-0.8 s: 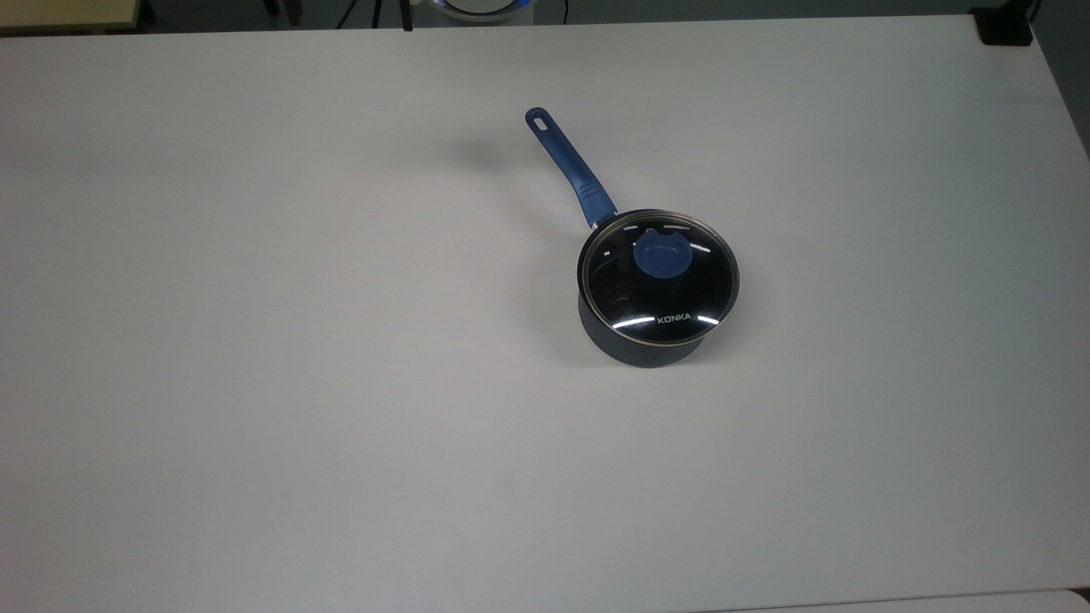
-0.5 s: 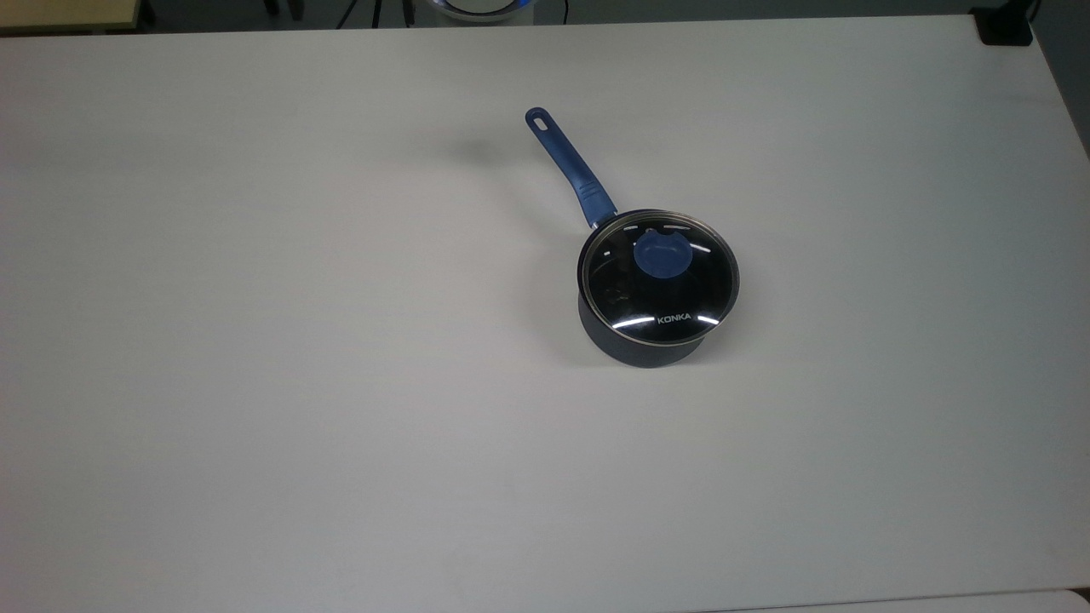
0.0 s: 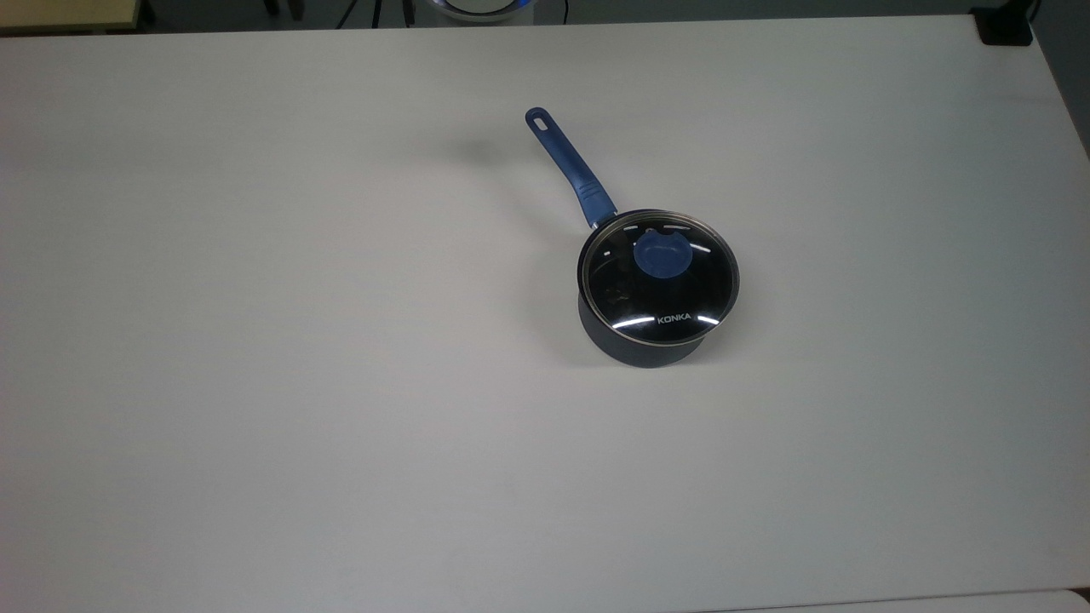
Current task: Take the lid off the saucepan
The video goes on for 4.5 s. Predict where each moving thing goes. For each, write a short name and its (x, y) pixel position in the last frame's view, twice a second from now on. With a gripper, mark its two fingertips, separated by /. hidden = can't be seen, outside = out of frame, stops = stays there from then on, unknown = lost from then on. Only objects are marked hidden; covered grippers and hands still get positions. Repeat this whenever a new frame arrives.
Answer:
glass lid with blue knob: (661, 276) (661, 276) (661, 276) (664, 278) (674, 283) (683, 284) (514, 211) (367, 159) (350, 191) (349, 196)
gripper: (302, 13)/(403, 16) (374, 46)/(471, 51) (606, 188)/(690, 213) (644, 249)/(724, 274) (653, 262)/(708, 279) (656, 262)/(708, 278) (545, 181)/(600, 191) (322, 145)/(374, 153) (323, 184)/(369, 189) (292, 173)/(368, 188)

